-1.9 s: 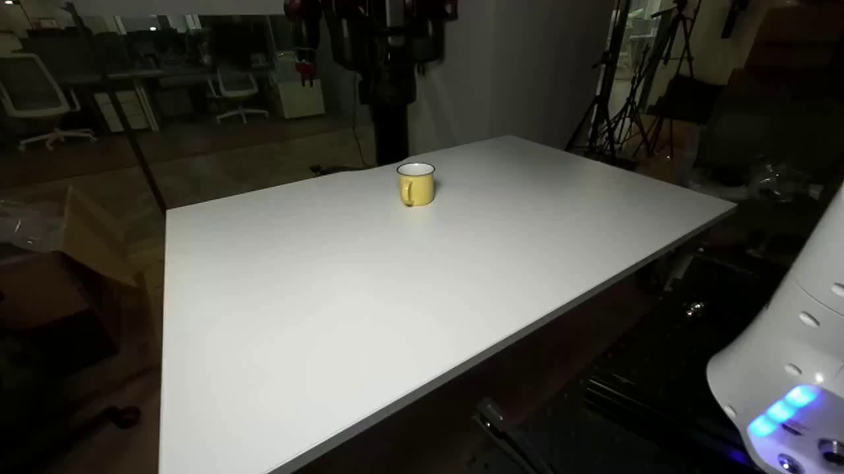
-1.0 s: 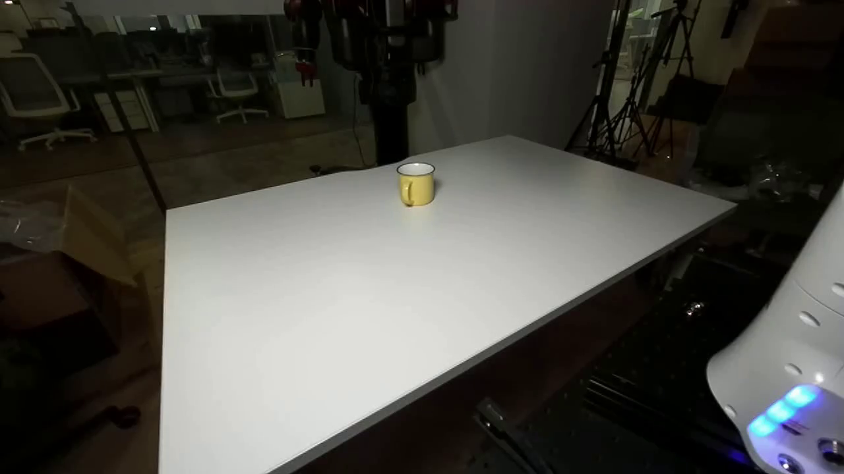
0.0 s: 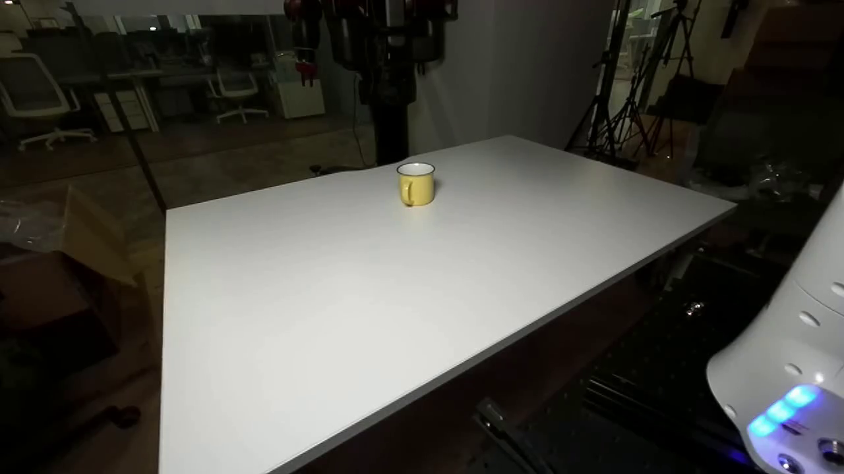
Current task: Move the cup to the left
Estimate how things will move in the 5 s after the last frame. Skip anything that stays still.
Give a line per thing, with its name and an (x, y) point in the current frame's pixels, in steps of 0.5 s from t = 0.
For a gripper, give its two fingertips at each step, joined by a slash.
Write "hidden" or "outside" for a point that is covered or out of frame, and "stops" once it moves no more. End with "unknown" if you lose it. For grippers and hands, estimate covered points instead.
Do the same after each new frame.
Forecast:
gripper: outside (529, 37)/(495, 40) (524, 41)/(489, 44) (502, 68)/(461, 69) (495, 88)/(456, 90) (482, 112)/(444, 115) (474, 129)/(437, 131) (472, 151)/(437, 156) (468, 165)/(435, 170) (463, 161)/(431, 166) (452, 159)/(420, 164)

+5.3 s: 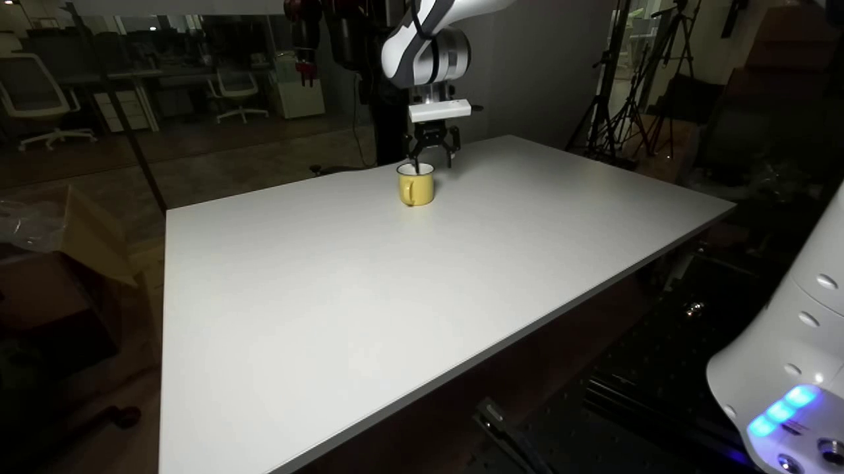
yellow mug: (415, 184) (415, 183) (411, 182) (406, 182) (404, 182) (397, 184) (374, 194) (359, 204) (356, 207) stops
gripper: (448, 166)/(419, 170) (436, 174)/(423, 176) (428, 178)/(424, 179) (426, 178)/(423, 179) (426, 178)/(422, 179) (419, 180)/(416, 180) (394, 190)/(391, 190) (378, 198)/(374, 200) (382, 207)/(374, 210) (393, 209)/(368, 219) (397, 205)/(366, 218)

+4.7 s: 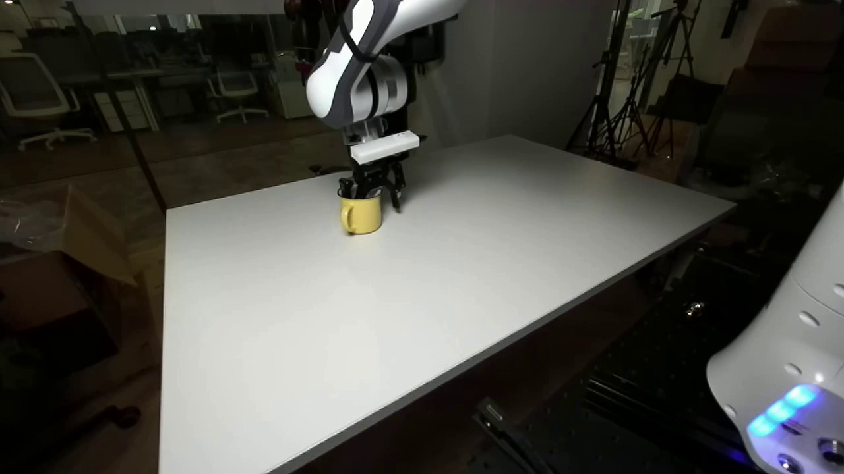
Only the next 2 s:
gripper: (395, 207)/(365, 218) (398, 205)/(367, 218) (394, 201)/(364, 215) (369, 167)/(338, 183) (368, 152)/(335, 166)

